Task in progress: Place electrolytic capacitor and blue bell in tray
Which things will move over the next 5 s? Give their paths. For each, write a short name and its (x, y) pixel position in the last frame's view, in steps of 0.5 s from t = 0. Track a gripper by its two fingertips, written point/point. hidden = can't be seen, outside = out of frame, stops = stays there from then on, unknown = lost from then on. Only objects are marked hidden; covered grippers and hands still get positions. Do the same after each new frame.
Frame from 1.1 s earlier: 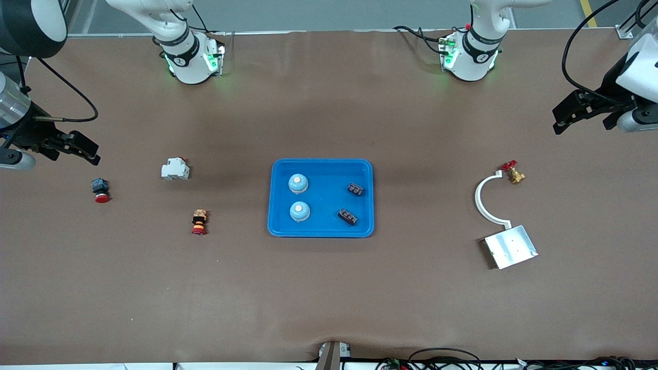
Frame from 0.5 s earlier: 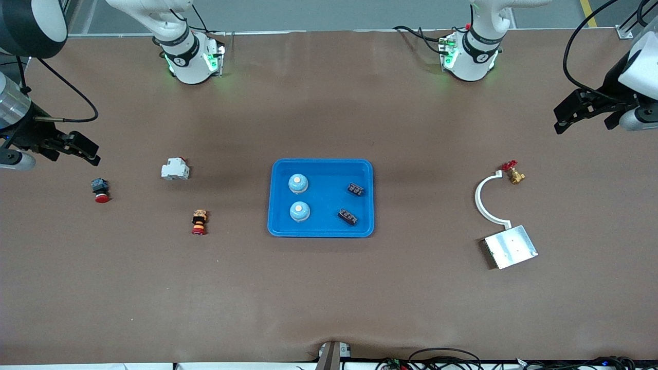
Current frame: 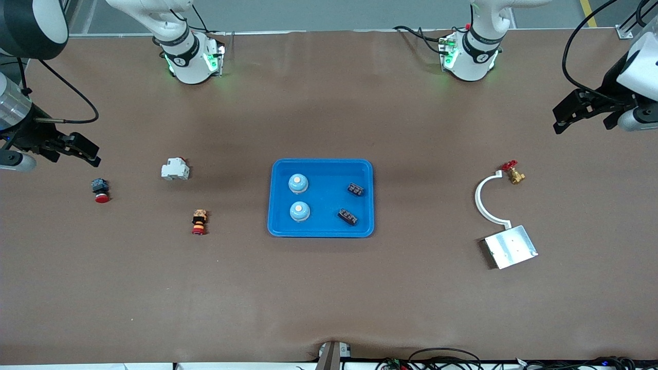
robot's left gripper: (557, 130)/(603, 126) (556, 130)/(601, 126) (555, 129)/(601, 125) (555, 128)/(600, 124) (556, 128)/(602, 123) (559, 127)/(605, 122) (569, 126)/(616, 120) (567, 126)/(614, 121) (558, 133)/(604, 128) (551, 138)/(596, 134) (551, 138)/(597, 134)
robot's right gripper: (59, 159)/(97, 163) (61, 163)/(98, 167) (61, 164)/(98, 168) (61, 164)/(98, 169) (61, 165)/(98, 169) (60, 165)/(98, 169) (60, 166)/(97, 170) (57, 160)/(94, 165) (43, 148)/(83, 152) (54, 147)/(94, 151) (30, 116)/(72, 120)

